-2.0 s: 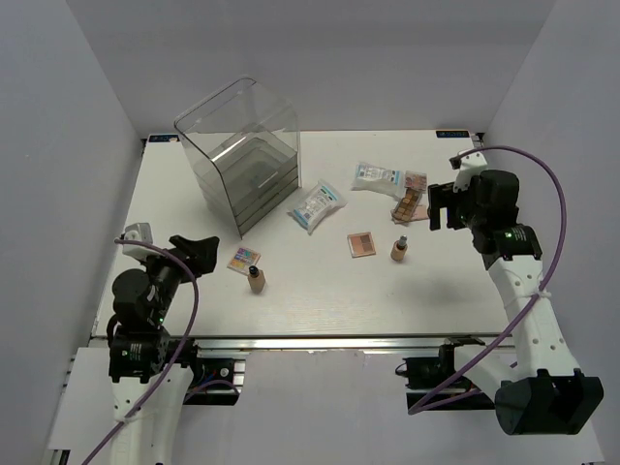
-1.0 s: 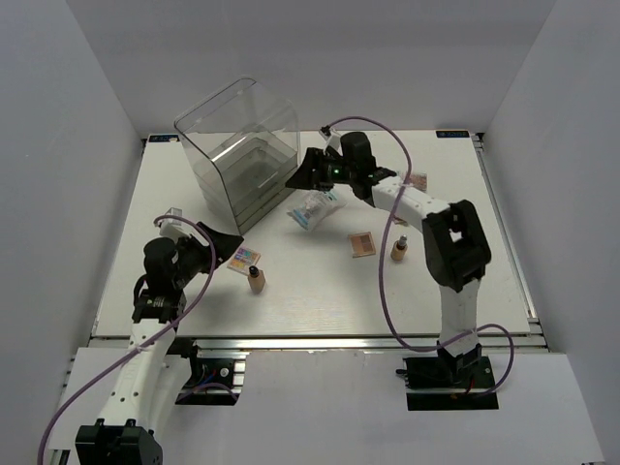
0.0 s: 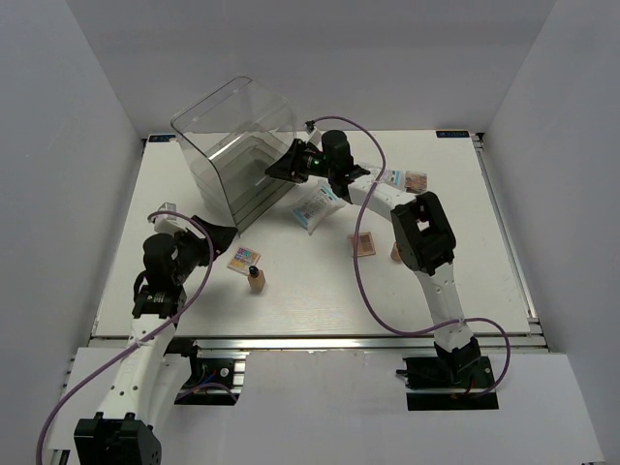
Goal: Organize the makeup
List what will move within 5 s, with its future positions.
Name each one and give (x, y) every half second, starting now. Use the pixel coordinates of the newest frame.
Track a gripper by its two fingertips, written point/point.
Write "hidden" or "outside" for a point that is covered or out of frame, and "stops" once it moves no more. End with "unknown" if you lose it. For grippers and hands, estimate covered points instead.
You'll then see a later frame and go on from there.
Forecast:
robot's left gripper: (221, 238)/(235, 228) (223, 229)/(237, 220) (230, 209)/(245, 202) (236, 181)/(248, 176) (223, 188)/(238, 183) (224, 202)/(240, 196) (224, 208)/(239, 201) (223, 211)/(240, 202) (228, 205)/(246, 197) (236, 180)/(251, 173) (250, 158)/(250, 158)
robot's right gripper: (265, 172)/(269, 174) (270, 174)/(271, 175) (284, 165)/(284, 165) (285, 168)/(285, 168) (273, 176)/(279, 181) (265, 174)/(271, 179) (265, 174)/(265, 174) (274, 168)/(274, 168) (279, 156)/(279, 156) (280, 156)/(280, 156) (283, 150)/(291, 155)

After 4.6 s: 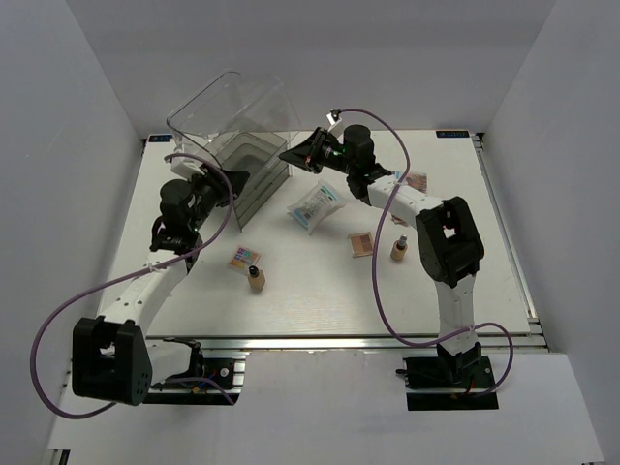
white and blue cotton pad packet: (316, 206) (316, 206) (316, 206) (313, 198) (296, 176) (242, 157) stops
white and blue cotton pad packet: (378, 179) (378, 179) (378, 179) (378, 179) (378, 179) (378, 179) (378, 179) (378, 179) (376, 177) (357, 168) (294, 161)
robot's left gripper: (244, 175)/(248, 173) (249, 156)/(249, 156) (248, 152)/(248, 152) (246, 150)/(246, 150) (245, 146)/(245, 146) (239, 139)/(239, 139) (240, 140)/(240, 140) (240, 141)/(240, 141) (240, 140)/(240, 140) (239, 137)/(239, 137) (235, 126)/(235, 126)
robot's right gripper: (280, 156)/(280, 156) (294, 155)/(308, 160) (318, 201)/(338, 208) (320, 207)/(320, 207) (304, 174)/(304, 174) (250, 148)/(265, 157) (305, 159)/(324, 156) (368, 187)/(383, 165) (375, 183)/(378, 175) (359, 165)/(359, 165) (289, 148)/(289, 148)

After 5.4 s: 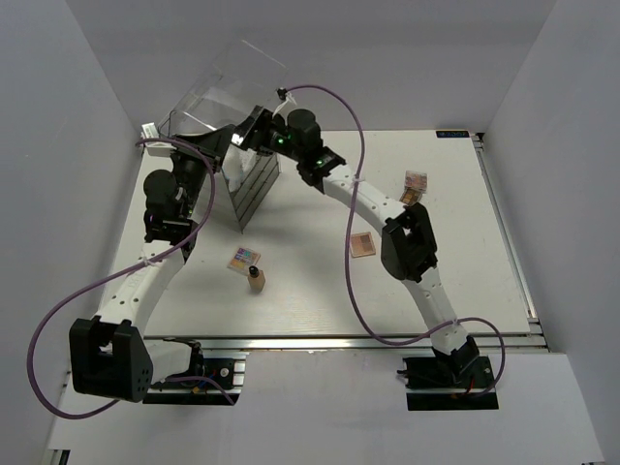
clear acrylic makeup organizer: (228, 139) (227, 143) (220, 152) stops
white and blue cotton pad packet: (233, 167) (215, 171) (201, 172) (201, 173) (201, 173) (199, 173) stops
foundation bottle with black cap: (256, 279) (256, 279) (256, 279) (256, 279) (256, 279) (256, 279) (256, 279) (256, 279) (256, 279) (261, 273) (263, 264)
robot's left gripper: (234, 126)/(234, 126) (234, 128)/(234, 128) (228, 194)/(241, 179) (224, 220)/(237, 209) (218, 223)/(234, 210) (218, 224)/(234, 211) (227, 232)/(244, 219) (245, 251)/(265, 241) (250, 272)/(273, 266) (253, 274)/(264, 272) (274, 209)/(286, 207)
robot's right gripper: (223, 136)/(239, 141) (259, 154)/(275, 160) (308, 173)/(326, 167) (282, 183)/(291, 185) (253, 175)/(260, 180) (249, 179)/(253, 183) (251, 182)/(251, 182) (278, 195)/(278, 195) (285, 191)/(296, 196) (311, 180)/(322, 184) (324, 179)/(336, 175)

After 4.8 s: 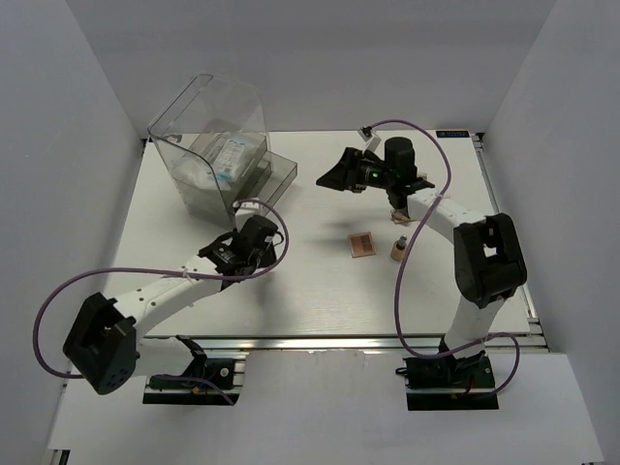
foundation bottle with black cap: (263, 264) hidden hidden hidden hidden (264, 193) (264, 193) hidden (264, 193) stops
small foundation pump bottle: (399, 249) (399, 249) (399, 249) (399, 249) (399, 249) (399, 249) (399, 249) (399, 249) (399, 249) (398, 250) (369, 214)
robot's left gripper: (260, 254)/(271, 252) (284, 149)/(296, 148) (257, 170)/(268, 172) (255, 189)/(266, 192) (253, 182)/(274, 185) (270, 165)/(280, 165) (276, 164)/(284, 164) (265, 185)/(281, 182) (254, 195)/(272, 192) (247, 196)/(265, 191) (244, 191)/(263, 185)
robot's right gripper: (317, 181)/(329, 182) (336, 185)/(350, 179) (345, 194)/(360, 189) (352, 193)/(367, 188) (354, 197)/(369, 190) (360, 197)/(375, 184) (378, 213)/(399, 193) (402, 253)/(427, 237) (392, 260)/(413, 246) (390, 250)/(399, 243) (375, 214)/(384, 207)

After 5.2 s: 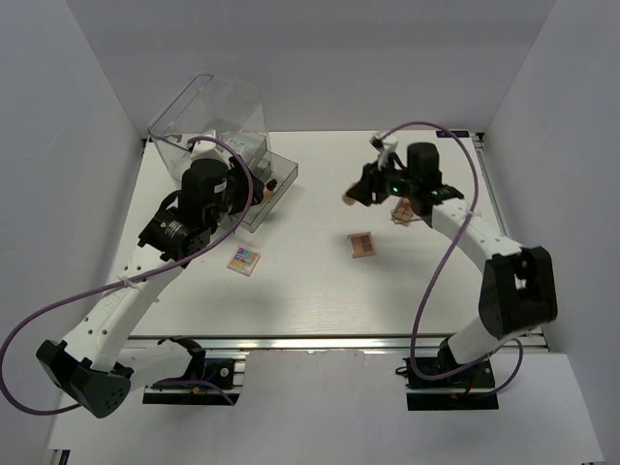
foundation bottle with black cap: (264, 193) (264, 193) (259, 199) (253, 205) (253, 208) (253, 207) (255, 202) (255, 201) (255, 201) hidden hidden
small foundation pump bottle: (354, 194) (285, 196) (270, 193) (271, 190) hidden hidden (272, 190) (273, 189) (271, 188) hidden hidden
robot's left gripper: (243, 189)/(262, 182) (238, 187)/(255, 179) (240, 191)/(257, 182) (241, 192)/(258, 183) (241, 202)/(251, 197) (230, 204)/(240, 198) (232, 205)/(241, 199) (234, 203)/(240, 199) (235, 203)/(241, 200) (236, 207)/(244, 203) (250, 222)/(262, 218)
robot's right gripper: (346, 193)/(354, 187) (268, 200)/(274, 199) (249, 188)/(261, 189) (251, 184)/(266, 179) (237, 208)/(237, 208) (235, 205)/(235, 205) (265, 185)/(265, 185) (276, 192)/(276, 192) (277, 200)/(277, 200) (248, 188)/(248, 188) (274, 192)/(288, 178)

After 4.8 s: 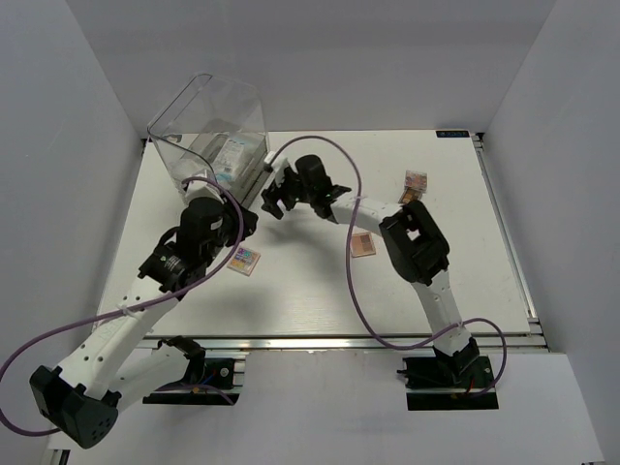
robot's left gripper: (244, 220)/(256, 215) (250, 222)/(263, 217) (249, 223)/(261, 217) (247, 222)/(259, 215) (246, 220)/(258, 213) (241, 237)/(255, 227) (234, 271)/(257, 253) (239, 271)/(264, 254) (225, 261)/(255, 265) (227, 250)/(252, 264) (237, 251)/(257, 263)
robot's right gripper: (263, 206)/(276, 187) (265, 202)/(273, 202) (250, 189)/(256, 194) (247, 195)/(253, 199) (248, 193)/(249, 194) (261, 197)/(261, 197) (284, 205)/(284, 206) (290, 203)/(303, 205) (334, 200)/(348, 193) (346, 206)/(361, 198) (348, 206)/(364, 198)

